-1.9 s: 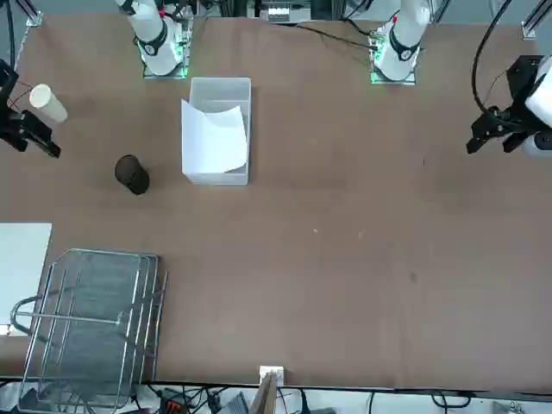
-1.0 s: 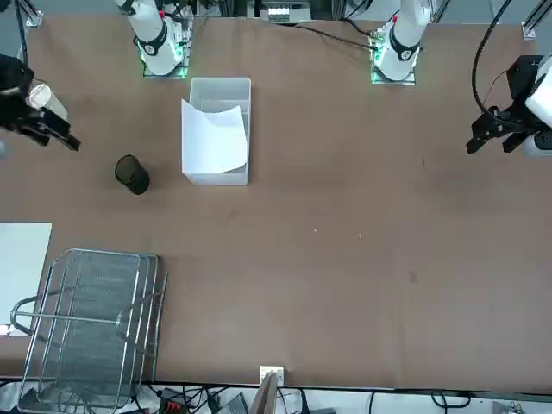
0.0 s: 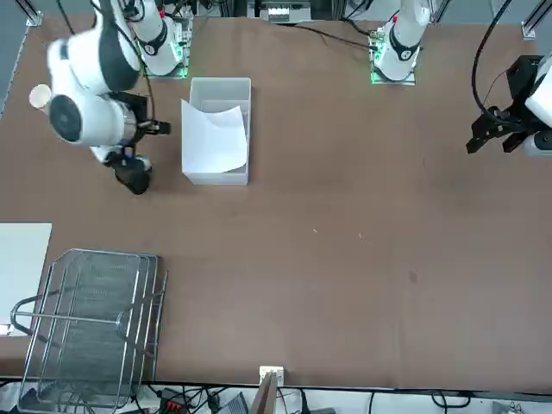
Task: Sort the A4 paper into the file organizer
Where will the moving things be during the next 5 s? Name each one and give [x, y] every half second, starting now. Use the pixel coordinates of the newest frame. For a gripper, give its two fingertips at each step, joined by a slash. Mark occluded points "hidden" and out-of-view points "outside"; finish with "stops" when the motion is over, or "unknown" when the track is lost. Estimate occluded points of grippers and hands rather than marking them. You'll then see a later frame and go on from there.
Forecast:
white A4 paper sheet: [213, 140] [213, 140] [213, 140] [213, 140] [213, 140] [213, 140] [209, 139] [185, 142] [130, 170] [60, 213] [49, 229]
left gripper: [169, 132]/[170, 124] [187, 132]/[188, 124] [194, 134]/[195, 126] [196, 136]/[197, 126] [195, 136]/[195, 127] [193, 134]/[194, 128] [187, 132]/[187, 127] [160, 129]/[160, 125] [97, 146]/[97, 141] [47, 182]/[49, 177] [31, 212]/[34, 206]

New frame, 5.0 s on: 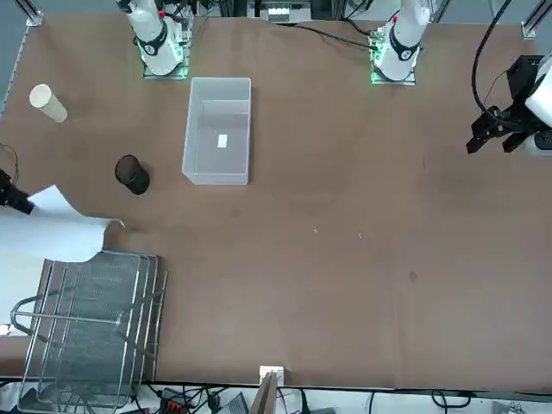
white A4 paper sheet: [49, 229] [48, 223] [36, 235] [31, 248] [48, 258] [65, 267] [70, 276] [72, 285] [76, 308] [78, 325] [82, 336]
left gripper: [31, 212]/[34, 206] [20, 222]/[22, 216] [3, 220]/[6, 215] outside outside [48, 249]/[52, 243] [54, 245]/[57, 239] [60, 244]/[64, 239] [71, 263]/[75, 257] [79, 276]/[83, 270] [88, 286]/[92, 280]

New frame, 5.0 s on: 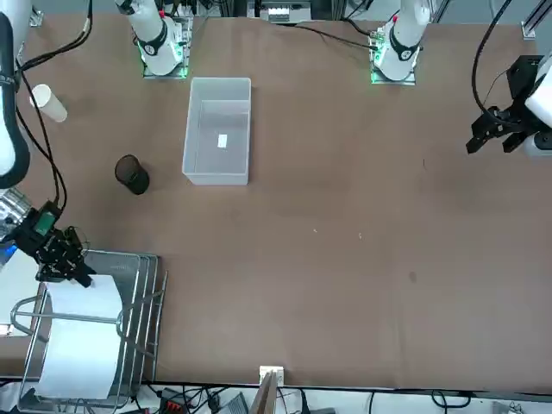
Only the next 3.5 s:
left gripper: [88, 286]/[92, 280] [87, 289]/[97, 270] [85, 278]/[92, 245] [73, 247]/[79, 225] [62, 217]/[66, 205] [59, 190]/[62, 183] [64, 167]/[66, 160] [67, 149]/[70, 142]

